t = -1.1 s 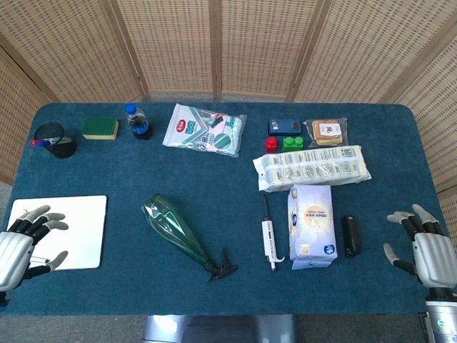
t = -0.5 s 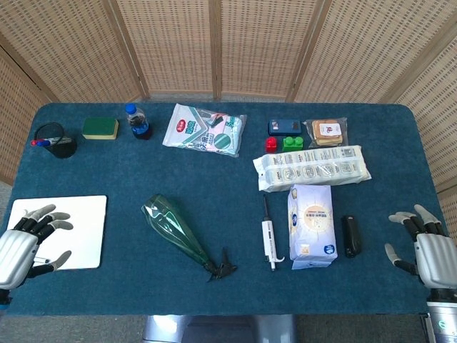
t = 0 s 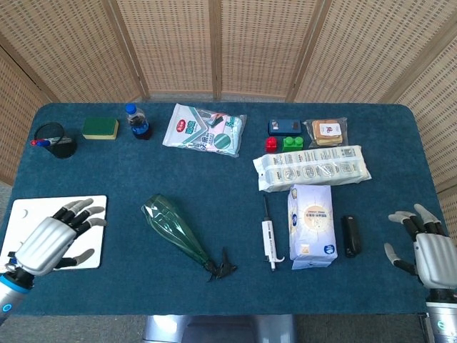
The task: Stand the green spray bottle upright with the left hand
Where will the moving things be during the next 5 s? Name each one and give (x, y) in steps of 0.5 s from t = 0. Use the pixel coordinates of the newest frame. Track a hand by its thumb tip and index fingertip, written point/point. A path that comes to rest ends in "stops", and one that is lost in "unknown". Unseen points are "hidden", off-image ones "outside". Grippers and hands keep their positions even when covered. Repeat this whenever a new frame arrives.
green spray bottle: (181, 234) (181, 234) (181, 234) (181, 234) (181, 234) (179, 233) (171, 222) (155, 206) (142, 195) (144, 196) (151, 203)
left hand: (94, 250)/(106, 223) (137, 255)/(162, 230) (171, 258)/(197, 242) (190, 259)/(212, 248) (195, 258)/(214, 247) (195, 256)/(212, 245) (190, 240)/(202, 223) (168, 216)/(170, 192) (145, 197)/(140, 171) (144, 197)/(144, 172) (152, 208)/(154, 182)
right hand: (386, 244)/(389, 217) (397, 247)/(401, 220) (406, 249)/(411, 222) (413, 251)/(419, 224) (419, 253)/(427, 226) (421, 253)/(429, 226) (415, 251)/(422, 224) (406, 248)/(412, 221) (399, 246)/(404, 219) stops

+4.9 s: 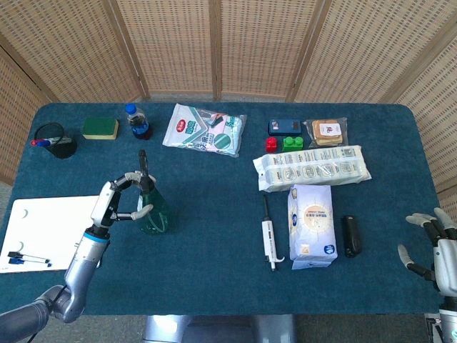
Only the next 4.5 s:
green spray bottle: (151, 201) (151, 209) (146, 215) (143, 218) (143, 221) stops
left hand: (152, 206)/(154, 180) (151, 215)/(154, 190) (145, 221)/(146, 193) (140, 223)/(144, 190) (138, 226)/(144, 191) (128, 227)/(140, 188) (117, 231)/(129, 190) (91, 232)/(97, 197) (58, 242)/(49, 207) (35, 256)/(21, 221)
right hand: (400, 244)/(406, 219) (398, 245)/(404, 219) (398, 246)/(405, 219) (398, 246)/(404, 219) (398, 245)/(403, 219) (398, 244)/(403, 218) (395, 244)/(401, 217) (388, 242)/(391, 216) (389, 237)/(391, 212) (391, 237)/(392, 212)

